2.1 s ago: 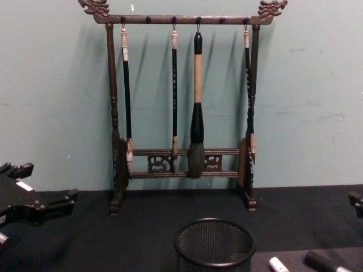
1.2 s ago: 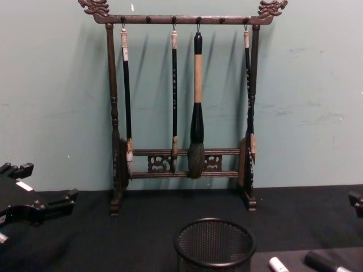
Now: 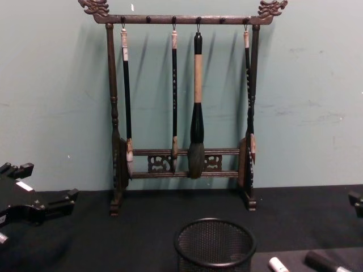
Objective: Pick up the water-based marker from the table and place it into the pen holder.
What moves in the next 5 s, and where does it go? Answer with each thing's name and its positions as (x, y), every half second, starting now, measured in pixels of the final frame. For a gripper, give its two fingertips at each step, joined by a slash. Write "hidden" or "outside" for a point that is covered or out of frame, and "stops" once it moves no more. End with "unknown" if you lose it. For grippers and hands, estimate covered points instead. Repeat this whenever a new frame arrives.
robot's right gripper: (354, 197)/outside (354, 197)/outside (350, 196)/outside (339, 209)/outside (329, 233)/(362, 212) (325, 266)/(355, 242) outside/(353, 252) outside/(348, 255) outside/(347, 257) outside/(345, 259) outside/(346, 261)

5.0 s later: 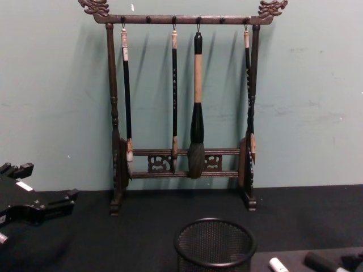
black and silver marker: (330, 265) (330, 265) (330, 265) (330, 265) (330, 265) (327, 267) (323, 238) (319, 208) (294, 190) (254, 180) (215, 170)
robot's right gripper: outside/(346, 261) outside/(344, 263) outside/(341, 265) outside/(339, 266) outside/(338, 267) outside/(336, 270) (326, 266)/(333, 260) (307, 206)/(314, 200) (274, 156)/(282, 151) (228, 146)/(235, 141) (192, 154)/(199, 150)

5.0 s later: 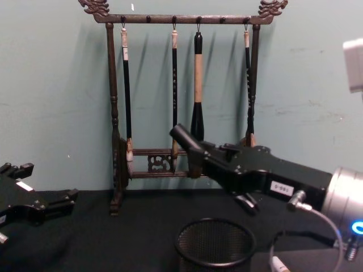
black and silver marker: (215, 170) (205, 182) (195, 195) (192, 202) (193, 206) (199, 222) (205, 237) stops
robot's right gripper: (192, 154)/(199, 150) (175, 168)/(182, 163) (169, 179)/(176, 174) (170, 188)/(178, 183) (170, 190)/(178, 185) (161, 194)/(183, 180) (163, 187)/(196, 167) (217, 159)/(251, 144) (273, 192)/(306, 175) (269, 249)/(301, 224) outside/(301, 247)

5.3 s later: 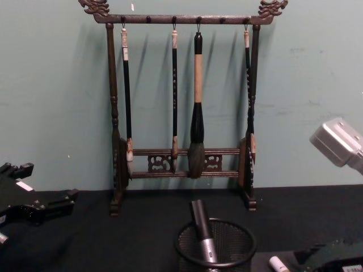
white marker with orange band: (280, 266) (280, 266) (280, 266) (280, 266) (274, 268) (282, 260) (299, 245) (284, 188) (238, 163) (220, 178) (203, 194)
robot's right gripper: outside/(299, 256) outside/(299, 262) outside/(299, 263) outside/(294, 267) outside outside (275, 230)/(282, 226) (257, 162)/(263, 159) (217, 134)/(224, 131) (187, 151)/(194, 148) (177, 166)/(184, 163)

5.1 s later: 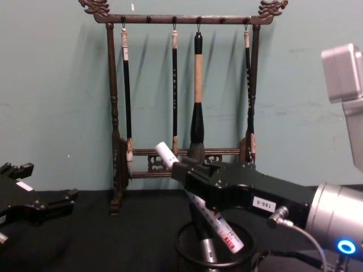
black and silver marker: (205, 237) (205, 237) (205, 237) (218, 236) stops
white marker with orange band: (199, 197) (200, 207) (202, 210) (204, 233) stops
robot's right gripper: (176, 169)/(183, 165) (178, 180)/(185, 176) (180, 182)/(187, 178) (169, 185)/(192, 173) (164, 183)/(200, 165) (208, 131)/(244, 119) (273, 154)/(311, 142) (287, 212)/(326, 196) stops

